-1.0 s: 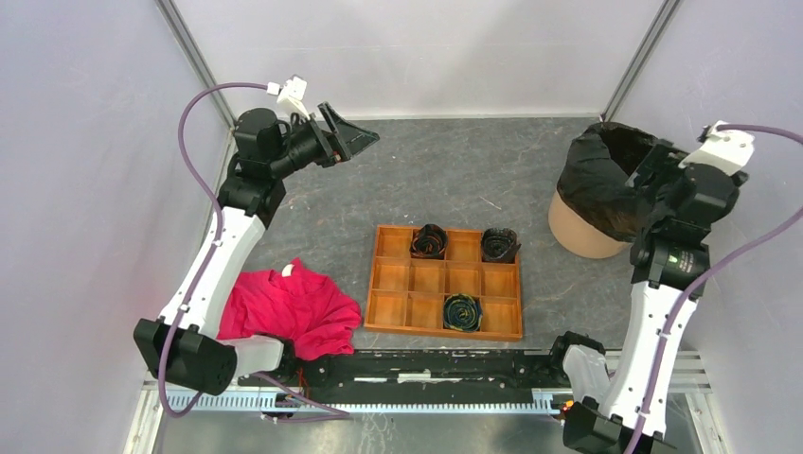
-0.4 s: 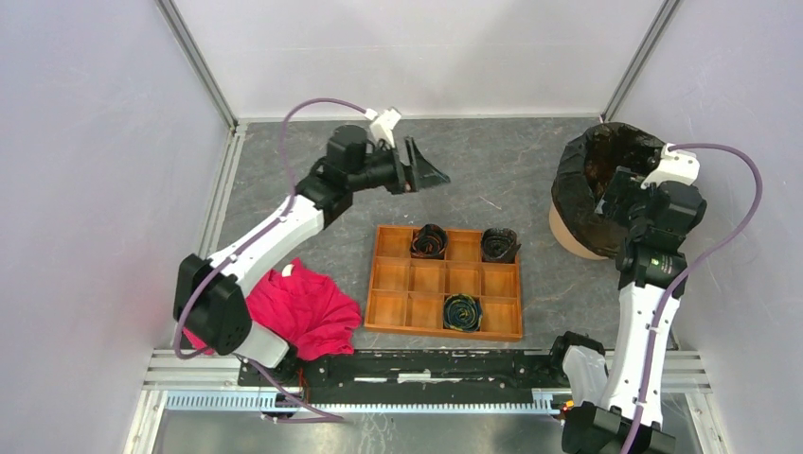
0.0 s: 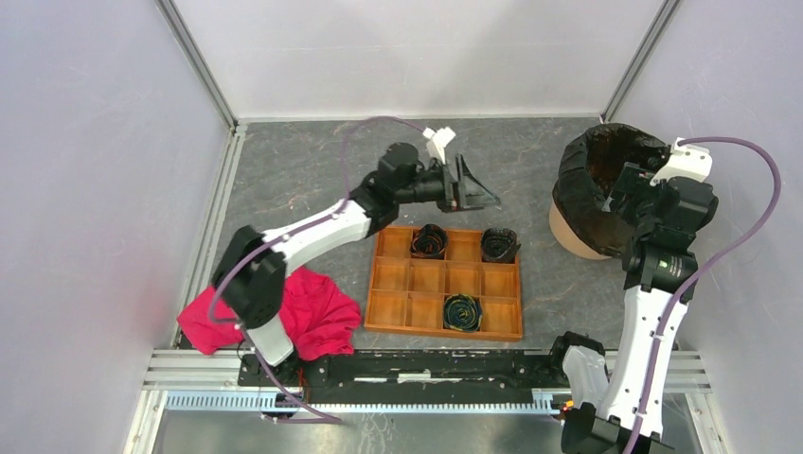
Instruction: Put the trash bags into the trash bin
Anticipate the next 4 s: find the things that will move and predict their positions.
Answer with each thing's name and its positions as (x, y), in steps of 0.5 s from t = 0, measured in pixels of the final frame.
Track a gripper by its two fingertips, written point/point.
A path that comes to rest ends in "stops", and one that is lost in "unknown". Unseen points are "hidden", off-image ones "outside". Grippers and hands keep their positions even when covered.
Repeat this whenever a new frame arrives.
robot's left gripper: (484, 205)/(499, 201) (565, 254)/(577, 244) (576, 253)/(581, 244) (583, 236)/(583, 236) (577, 247)/(577, 247) (555, 260)/(566, 246) (505, 231)/(525, 226) (342, 129)/(375, 144) unknown
robot's right gripper: (620, 189)/(664, 202) (607, 194)/(650, 207) (601, 193)/(640, 208) (601, 192)/(639, 208) (605, 181)/(643, 199) (607, 158)/(653, 166) (565, 159)/(611, 152) (560, 164)/(614, 143) unknown

